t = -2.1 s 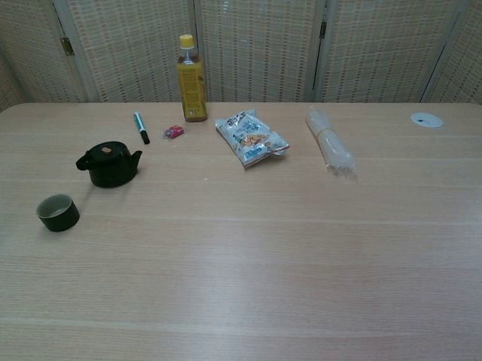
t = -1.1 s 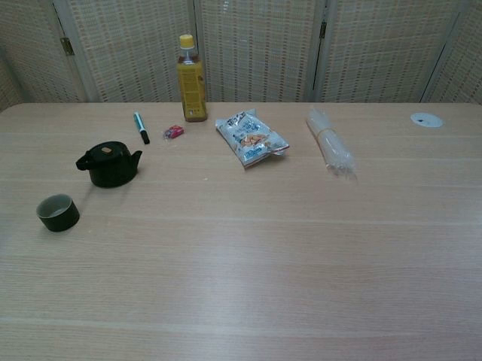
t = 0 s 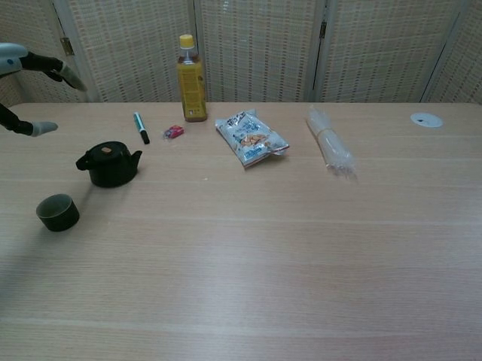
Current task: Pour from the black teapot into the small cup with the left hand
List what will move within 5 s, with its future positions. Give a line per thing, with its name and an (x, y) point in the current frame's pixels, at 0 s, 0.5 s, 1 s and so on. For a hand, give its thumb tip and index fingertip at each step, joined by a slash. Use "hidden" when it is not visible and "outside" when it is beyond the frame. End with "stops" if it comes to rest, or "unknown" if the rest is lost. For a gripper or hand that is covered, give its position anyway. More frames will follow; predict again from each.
black teapot: (110, 164) (110, 164) (110, 164) (110, 164) (105, 159) (102, 154) stops
left robot hand: (57, 126)/(86, 89) (95, 148)/(121, 99) (115, 158)/(137, 109) (118, 161)/(138, 115) (104, 164)/(122, 119) (88, 159)/(103, 117) (85, 157)/(102, 125) (93, 167)/(104, 140) (94, 161)/(94, 145) (89, 166)/(87, 149) (91, 172)/(82, 157)

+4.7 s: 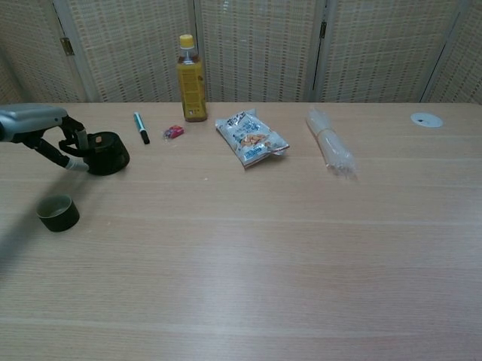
black teapot: (101, 153) (99, 154) (99, 155) (98, 156) (95, 160) (90, 161) (87, 162) (87, 158) (85, 149) (80, 148) (77, 150)
left robot hand: (88, 168)/(86, 150) (93, 175)/(80, 162) (92, 183)/(79, 171) (92, 188)/(76, 177) (96, 184)/(70, 172) (99, 174)/(70, 162) (99, 161)/(71, 150) (102, 138)/(68, 137) (102, 109)/(63, 123) (101, 106)/(60, 118) (101, 112)/(61, 120)

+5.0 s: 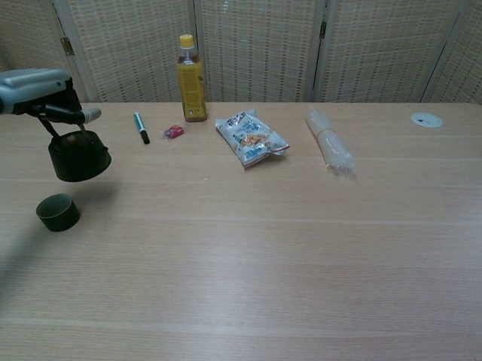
black teapot: (77, 150) (67, 151) (53, 153) (26, 160) (10, 166) (8, 173) (12, 174) (11, 174) (11, 173) stops
left robot hand: (101, 112)/(61, 120) (90, 119)/(53, 124) (77, 126)/(43, 128) (52, 135)/(21, 138) (35, 141)/(8, 146) (32, 151)/(7, 155) (35, 153)/(10, 157) (35, 151)/(10, 156) (37, 153)/(12, 157) stops

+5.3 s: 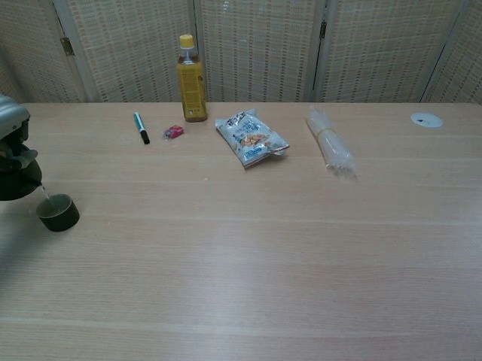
black teapot: (8, 168) (6, 168) (3, 167) (2, 167) (2, 168) (4, 169) (11, 169) (28, 158) (65, 147) (84, 154) (93, 161)
left robot hand: (38, 152)/(14, 157) (35, 151)/(12, 156) (33, 150)/(10, 156) (32, 151)/(9, 156) (33, 152)/(10, 157) (34, 152)/(11, 157) (39, 148)/(14, 153) (45, 129)/(18, 134) (77, 117)/(46, 118) (105, 128)/(69, 126) (116, 136)/(78, 134)

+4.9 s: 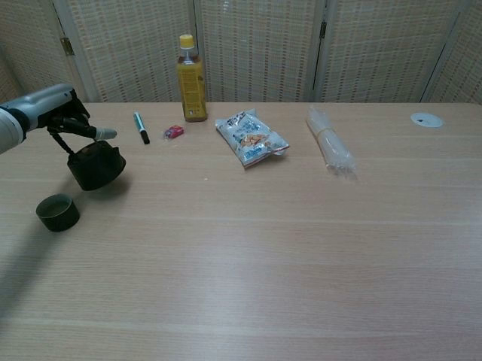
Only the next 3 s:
black teapot: (93, 159) (93, 168) (94, 171) (99, 171) (105, 169) stops
left robot hand: (116, 133)/(78, 132) (117, 147)/(81, 143) (125, 157)/(95, 156) (128, 133)/(96, 157) (126, 117)/(114, 134) (110, 96)/(101, 111) outside

